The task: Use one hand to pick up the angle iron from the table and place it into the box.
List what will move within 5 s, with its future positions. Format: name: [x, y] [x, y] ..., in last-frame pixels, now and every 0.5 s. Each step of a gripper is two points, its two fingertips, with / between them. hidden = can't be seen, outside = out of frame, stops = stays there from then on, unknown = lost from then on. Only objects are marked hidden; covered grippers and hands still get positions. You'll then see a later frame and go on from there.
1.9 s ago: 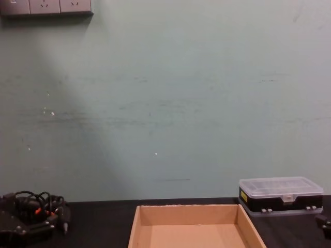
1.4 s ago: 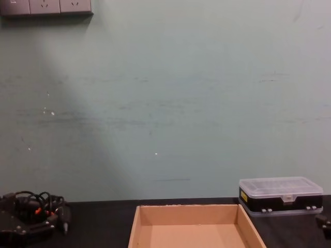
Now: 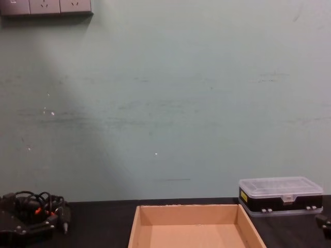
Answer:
silver angle bracket: hidden hidden hidden hidden hidden hidden hidden hidden hidden [220, 184] [198, 184]
robot's right gripper: [320, 221]/outside [305, 217]/outside outside outside outside outside outside outside outside/[255, 242] [210, 189]/[222, 177] [187, 197]/[198, 185]

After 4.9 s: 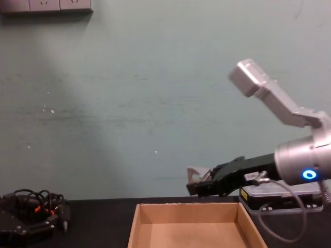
silver angle bracket: [199, 178] [191, 207] [195, 223] [198, 236] stops
robot's right gripper: [190, 191]/[202, 179] [184, 222]/[195, 209] [181, 226]/[193, 213] [178, 231]/[198, 208] [176, 220]/[198, 197] [195, 222]/[206, 191] outside outside outside outside outside

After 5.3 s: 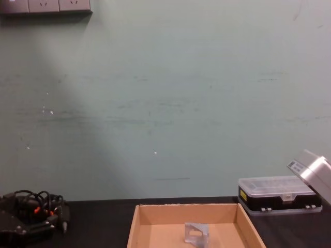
silver angle bracket: hidden hidden hidden [214, 242] [222, 222] [232, 241] [233, 244] [235, 246] stops
robot's right gripper: outside outside outside outside/[207, 232] [223, 222]/[227, 210] [230, 242]/[235, 232] outside/[232, 238] outside/[234, 235] outside/[236, 233] [215, 237]/[226, 213] [200, 234]/[205, 206]

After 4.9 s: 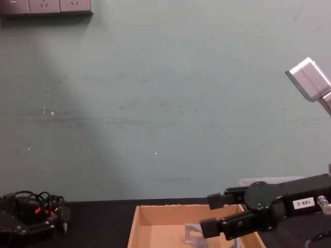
robot's right gripper: [204, 230]/[209, 203] outside/[187, 227] outside outside outside outside outside outside outside outside/[136, 244] [133, 233]/[140, 216]

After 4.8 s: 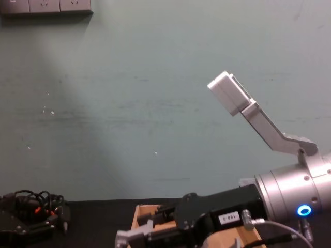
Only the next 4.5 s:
silver angle bracket: [133, 240] [133, 230] [136, 222] [149, 229] [159, 240] [159, 243] stops
robot's right gripper: [133, 244]/[140, 225] [132, 228]/[140, 211] [133, 221]/[143, 206] [149, 231]/[160, 214] [156, 243]/[167, 226] [153, 246]/[169, 221] outside/[171, 218] [157, 228]/[173, 197] [219, 231]/[232, 197] [226, 232]/[238, 199]

